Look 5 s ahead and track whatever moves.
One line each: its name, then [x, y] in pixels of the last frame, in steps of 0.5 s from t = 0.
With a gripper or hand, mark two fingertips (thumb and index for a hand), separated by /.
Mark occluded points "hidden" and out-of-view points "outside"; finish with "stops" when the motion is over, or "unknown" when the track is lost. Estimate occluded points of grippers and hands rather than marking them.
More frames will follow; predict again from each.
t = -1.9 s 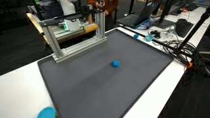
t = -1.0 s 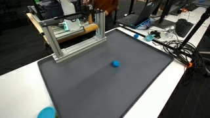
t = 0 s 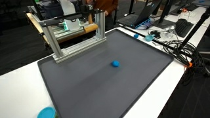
gripper: [82, 5]/[93, 3] [83, 4]/[95, 2] [84, 6]/[96, 4] [84, 8]/[95, 6] [84, 9]/[94, 7] stops

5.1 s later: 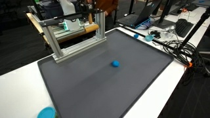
wooden roller: [91, 24] [91, 24] [90, 23] [90, 23] [92, 23] [97, 23] [103, 24] [109, 25] [114, 32] [118, 44] [116, 48]
hand on the left: [90, 0]/[91, 3] [89, 0]/[90, 2] [89, 0]/[90, 2] [90, 0]/[91, 2] [96, 0]/[97, 2] [100, 1]/[101, 3] [97, 4]/[98, 6] [94, 6]/[95, 9] [93, 9]/[94, 12] [92, 12]/[94, 15] [93, 1]/[95, 4]
gripper: [84, 10]/[94, 9] [86, 11]/[93, 10] [84, 11]/[93, 9] [85, 11]/[91, 10] [86, 11]/[92, 10] [94, 8]/[99, 7] [107, 6]/[112, 5] [108, 7]/[114, 6] [111, 15]/[118, 14] [115, 29]/[123, 28] [114, 35]/[121, 34]

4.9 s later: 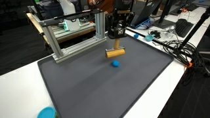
wooden roller: [116, 48] [116, 52] [116, 54] [115, 56] [115, 58] [115, 58] [115, 58] stops
hand on the left: [93, 1]/[94, 4] [96, 3]/[97, 5] [96, 5]/[97, 7] [97, 7]/[98, 10] [96, 7]/[97, 9] [93, 0]/[94, 2] [96, 1]/[98, 4] [96, 5]/[98, 8] [96, 7]/[97, 10] stops
gripper: [114, 35]/[121, 34] [114, 40]/[121, 39] [115, 44]/[122, 43] [114, 46]/[121, 44] [113, 47]/[120, 46] [113, 47]/[120, 46] [114, 48]/[120, 47] [114, 49]/[120, 47] [113, 50]/[119, 48] stops

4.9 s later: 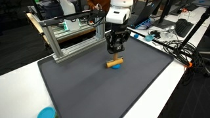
wooden roller: [115, 60] [116, 60] [116, 60] [117, 61] [118, 62] [120, 65] [123, 66] [127, 59] [119, 55] [118, 59] [119, 62]
hand on the left: [97, 7]/[98, 10] [98, 7]/[99, 10] [95, 7]/[97, 10] [95, 7]/[96, 10] [94, 7]/[96, 10] [93, 6]/[95, 9] [93, 5]/[94, 8] outside outside outside outside
gripper: [113, 50]/[120, 49] [114, 50]/[120, 49] [115, 51]/[121, 49] [115, 52]/[122, 50] [115, 52]/[122, 51] [116, 54]/[124, 52] [121, 63]/[128, 61] [126, 48]/[133, 46] [118, 43]/[124, 41] [116, 49]/[121, 46] [116, 50]/[121, 48]

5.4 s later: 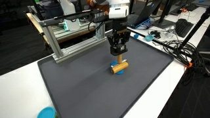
wooden roller: [120, 63] [120, 64] [120, 65] [121, 66] [122, 68] [123, 69] [127, 71] [125, 52] [113, 36] [103, 38] [107, 41]
hand on the left: [94, 1]/[95, 5] [94, 3]/[95, 7] [94, 5]/[96, 9] [94, 5]/[96, 9] [94, 5]/[95, 9] [94, 5]/[95, 8] [90, 0]/[91, 3] outside outside outside outside
gripper: [117, 52]/[123, 50] [117, 53]/[123, 51] [118, 54]/[124, 52] [118, 55]/[125, 53] [119, 57]/[126, 55] [120, 59]/[127, 57] [125, 61]/[132, 58] [124, 38]/[128, 35] [114, 22]/[117, 19] [107, 25]/[109, 22] [115, 29]/[115, 25]

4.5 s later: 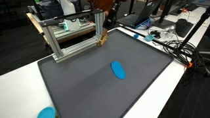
wooden roller: [103, 37] [107, 41] [111, 44] [115, 48] [117, 55] [117, 61] [116, 62] [116, 62] [117, 62] [118, 62] [120, 61]
hand on the left: outside outside outside [93, 0]/[94, 2] [94, 0]/[95, 2] outside [94, 0]/[96, 3] [95, 1]/[96, 3] [96, 1]/[97, 4] [98, 2]/[99, 5] [98, 2]/[99, 5]
gripper: [107, 25]/[109, 21] [115, 29]/[115, 25] [120, 30]/[116, 26] [121, 34]/[117, 30] [123, 46]/[118, 41] [123, 50]/[119, 46] [121, 51]/[117, 47] [121, 53]/[117, 49] [122, 53]/[117, 49] [123, 53]/[118, 49] [124, 52]/[120, 48]

